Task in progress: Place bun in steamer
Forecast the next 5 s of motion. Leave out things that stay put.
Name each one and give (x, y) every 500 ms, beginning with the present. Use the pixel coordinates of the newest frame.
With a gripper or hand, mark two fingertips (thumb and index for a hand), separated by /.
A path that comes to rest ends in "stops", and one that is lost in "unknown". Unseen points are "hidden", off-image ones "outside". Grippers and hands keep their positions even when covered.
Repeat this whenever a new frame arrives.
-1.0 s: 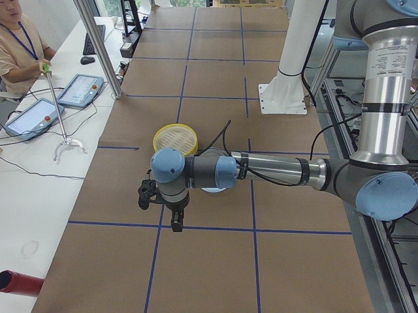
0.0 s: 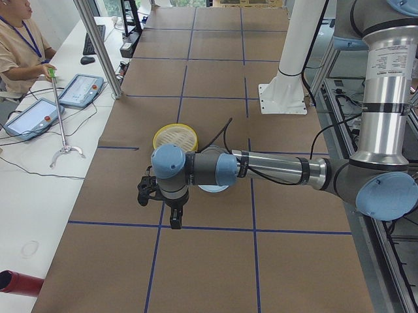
white bun: hidden hidden hidden hidden (216, 177) (216, 177) (216, 177) (215, 174) (213, 168) (192, 149) (179, 140)
black robot gripper: (176, 229)/(176, 220) (171, 209)/(172, 202) (187, 197)/(188, 190) (201, 189)/(202, 183) (209, 185)/(209, 178) (212, 184)/(212, 177) (213, 184)/(213, 178) (213, 181)/(213, 175) (211, 173)/(211, 168) (191, 155)/(191, 149) (178, 145)/(178, 140)
human hand on the left: (52, 67)/(55, 72) (79, 53)/(84, 55) (84, 53)/(89, 55) (84, 54)/(89, 56) (83, 53)/(88, 55) (82, 53)/(88, 55) (82, 53)/(88, 55) (78, 49)/(83, 51) (67, 41)/(72, 42) (50, 26)/(56, 26) (44, 19)/(49, 19)
human hand on the right: outside outside outside (56, 50)/(56, 52) (79, 35)/(82, 34) (86, 31)/(90, 30) (86, 31)/(90, 30) (80, 32)/(85, 30) (67, 33)/(72, 31) (53, 27)/(56, 23) (45, 22)/(48, 18)

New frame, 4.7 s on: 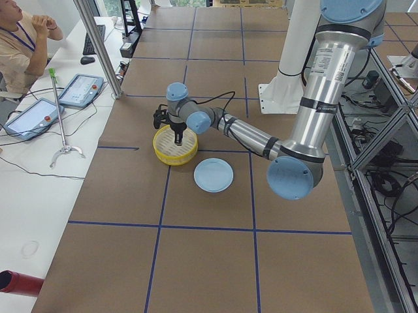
black robot gripper: (178, 145)/(179, 140) (178, 145)/(178, 140) (178, 145)/(176, 141) (178, 145)/(175, 141) (178, 146)/(175, 141) (175, 146)/(171, 142) (166, 147)/(163, 142) (159, 153)/(157, 147) (166, 186)/(165, 179) (174, 219)/(174, 212) (180, 243)/(181, 234)
human hand on the right: (47, 23)/(48, 18) (44, 22)/(47, 18) (41, 21)/(46, 17) stops

